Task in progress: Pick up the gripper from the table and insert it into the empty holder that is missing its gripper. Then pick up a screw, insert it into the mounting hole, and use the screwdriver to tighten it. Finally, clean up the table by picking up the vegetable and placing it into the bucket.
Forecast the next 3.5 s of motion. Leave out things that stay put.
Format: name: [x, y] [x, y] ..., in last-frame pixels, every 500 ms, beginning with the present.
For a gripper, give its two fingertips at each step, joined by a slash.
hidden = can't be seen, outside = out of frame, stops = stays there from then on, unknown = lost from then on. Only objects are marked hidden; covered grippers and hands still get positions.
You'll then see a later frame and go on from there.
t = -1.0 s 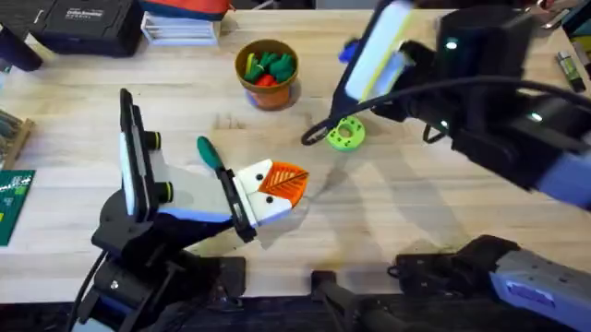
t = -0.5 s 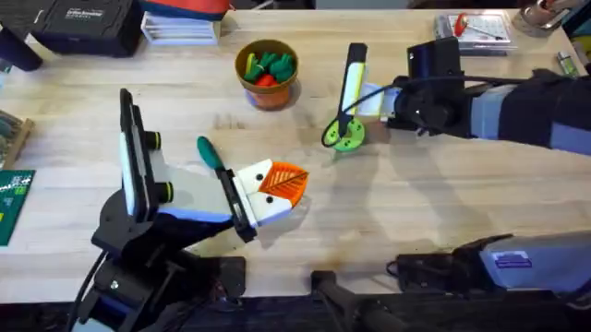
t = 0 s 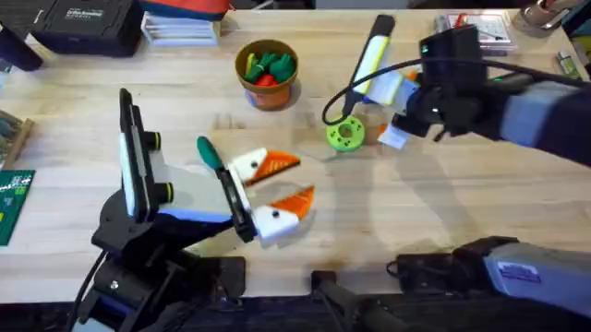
green toy cucumber: [210, 153] [210, 153] [210, 153] [210, 153] [213, 147] [232, 120] [251, 92] [266, 69]
left gripper: [300, 161]/[314, 185] [284, 138]/[317, 182] [249, 145]/[283, 167] [215, 152]/[249, 152] [191, 150]/[227, 133] [207, 119]/[250, 98] [223, 88]/[272, 63] [236, 63]/[290, 35]
right gripper: [379, 127]/[411, 72] [395, 123]/[428, 67] [393, 122]/[426, 66] [391, 121]/[425, 65] [389, 120]/[423, 64] [389, 118]/[423, 63] stops

